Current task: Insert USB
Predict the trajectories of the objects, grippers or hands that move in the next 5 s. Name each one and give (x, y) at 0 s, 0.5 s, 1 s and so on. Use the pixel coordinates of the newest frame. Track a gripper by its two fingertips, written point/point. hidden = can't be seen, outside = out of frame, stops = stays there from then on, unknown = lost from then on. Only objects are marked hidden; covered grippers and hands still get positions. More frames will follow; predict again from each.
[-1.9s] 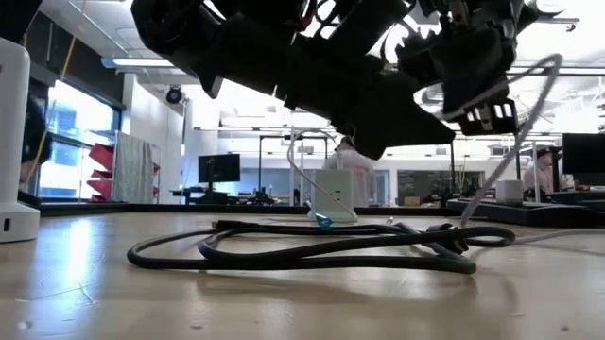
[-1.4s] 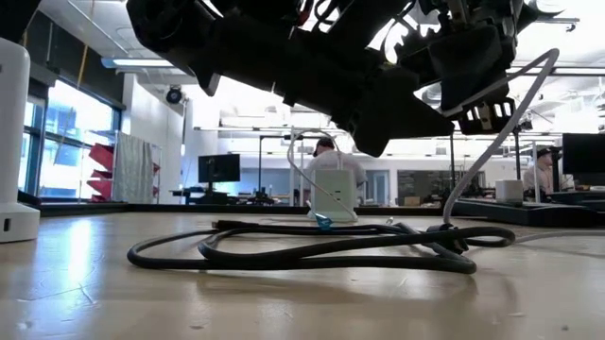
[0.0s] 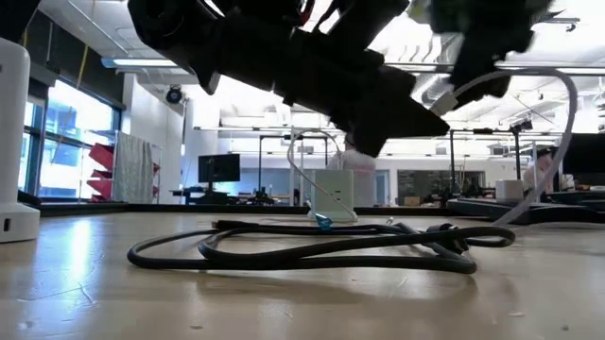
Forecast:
white USB cable: (539, 149) (544, 144) (534, 159) (534, 141) (533, 133) (531, 134) (532, 137) (532, 142) (534, 142) (525, 149) (539, 260)
robot's left gripper: (446, 126)/(446, 126) (428, 143)/(428, 143) (422, 139)/(422, 139) (428, 112)/(428, 112) (429, 108)/(429, 108) (429, 109)/(429, 109) (429, 110)/(429, 110) (428, 112)/(428, 112) (426, 115)/(426, 115) (374, 195)/(373, 192) (366, 210)/(366, 209)
robot's right gripper: (452, 86)/(451, 108) (469, 87)/(447, 89) (474, 122)/(440, 100) (448, 132)/(421, 102) (431, 121)/(410, 96) (437, 101)/(417, 74) (428, 107)/(410, 85) (420, 111)/(407, 96) (417, 108)/(411, 100) (445, 98)/(445, 98) (484, 91)/(484, 91)

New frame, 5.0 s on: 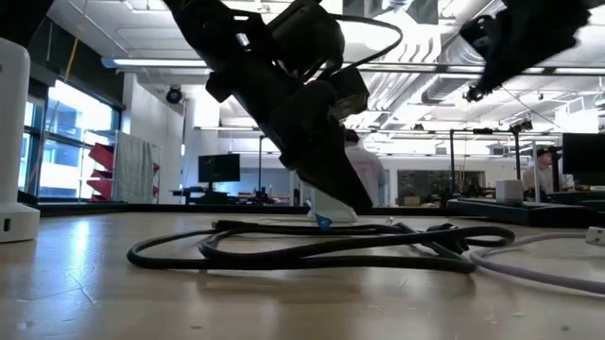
white USB cable: (539, 260) (539, 260) (539, 260) (539, 260) (543, 262) (550, 230) (529, 175) (473, 151) (477, 159) (479, 156) (481, 154)
coiled black cable: (321, 246) (321, 246) (321, 246) (321, 246) (321, 246) (320, 244) (327, 239) (340, 243) stops
robot's left gripper: (366, 210)/(366, 209) (368, 209)/(369, 209) (376, 203)/(376, 203) (377, 202)/(377, 202) (377, 202)/(377, 202) (378, 202)/(378, 202) (425, 148)/(426, 147) (465, 72)/(468, 70) (492, 61)/(505, 57) (502, 39)/(508, 37) (485, 32)/(485, 32)
robot's right gripper: (484, 91)/(484, 91) outside outside outside/(590, 231) outside/(597, 243) (547, 219)/(547, 219) (538, 102)/(538, 102) outside (498, 8)/(498, 8) (496, 11)/(496, 11) (487, 16)/(486, 17)

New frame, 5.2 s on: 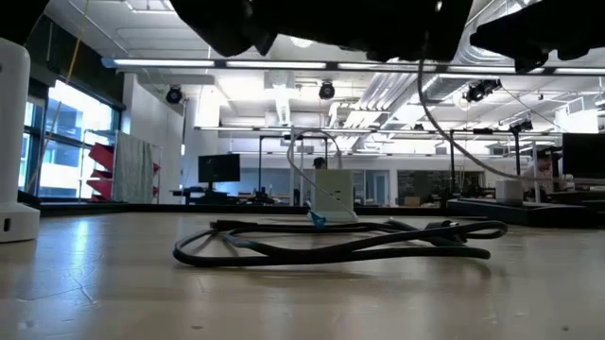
white USB cable: (482, 153) (476, 154) (469, 156) (468, 157) (468, 158) (468, 159) (490, 173) (511, 188) (523, 200) (527, 210) (527, 211)
robot's left gripper: (453, 41)/(453, 41) (418, 58)/(418, 58) (409, 65)/(409, 65) (408, 65)/(408, 65) (408, 66)/(408, 66) (408, 67)/(408, 67) (401, 86)/(402, 87) (369, 84)/(373, 91) (307, 85)/(310, 90) (293, 119)/(296, 121) (294, 118)/(296, 120)
robot's right gripper: (476, 34)/(471, 40) (447, 41)/(447, 53) (405, 40)/(413, 46) (402, 55)/(406, 58) (402, 54)/(405, 56) (401, 51)/(404, 54) (417, 43)/(417, 43) (470, 56)/(470, 56) (502, 144)/(502, 144) (498, 164)/(498, 164) (505, 168)/(505, 168)

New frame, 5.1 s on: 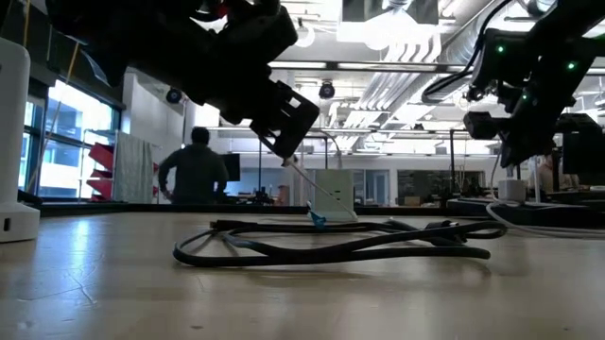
robot's right gripper: (507, 166)/(507, 166) (507, 169)/(507, 169) (504, 169)/(504, 169) (507, 171)/(507, 171) (506, 172)/(506, 172) (510, 175)/(510, 175) (511, 174)/(511, 174) (511, 168)/(511, 168) (506, 174)/(506, 174) (511, 177)/(511, 177) (512, 174)/(512, 174)

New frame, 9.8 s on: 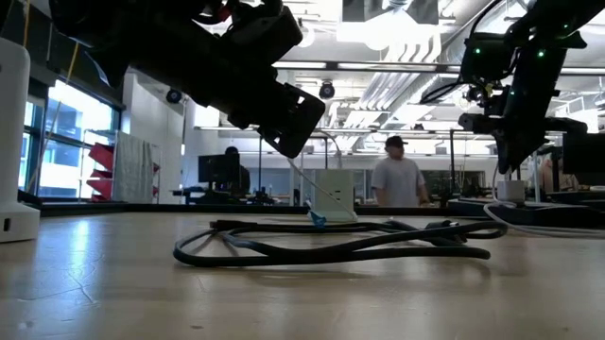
white USB cable: (527, 212) (527, 212) (515, 206) (489, 198) (479, 192) (469, 185) (466, 183) (458, 181) (452, 184) (463, 176) (471, 172)
robot's left gripper: (306, 125)/(308, 126) (306, 125)/(308, 126) (305, 123)/(307, 125) (330, 106)/(338, 114) (377, 66)/(389, 78) (382, 70)/(392, 78) (388, 69)/(389, 70) (377, 74)/(378, 75) (373, 103)/(374, 102) (393, 76)/(394, 74) (393, 77)/(393, 75)
robot's right gripper: (508, 175)/(508, 175) (511, 180)/(511, 180) (485, 148)/(485, 148) (399, 99)/(399, 99) (382, 68)/(382, 68) (381, 63)/(381, 63) (383, 65)/(383, 68) (420, 117)/(415, 122) (444, 66)/(427, 45) (407, 74)/(396, 49) (398, 79)/(392, 64)

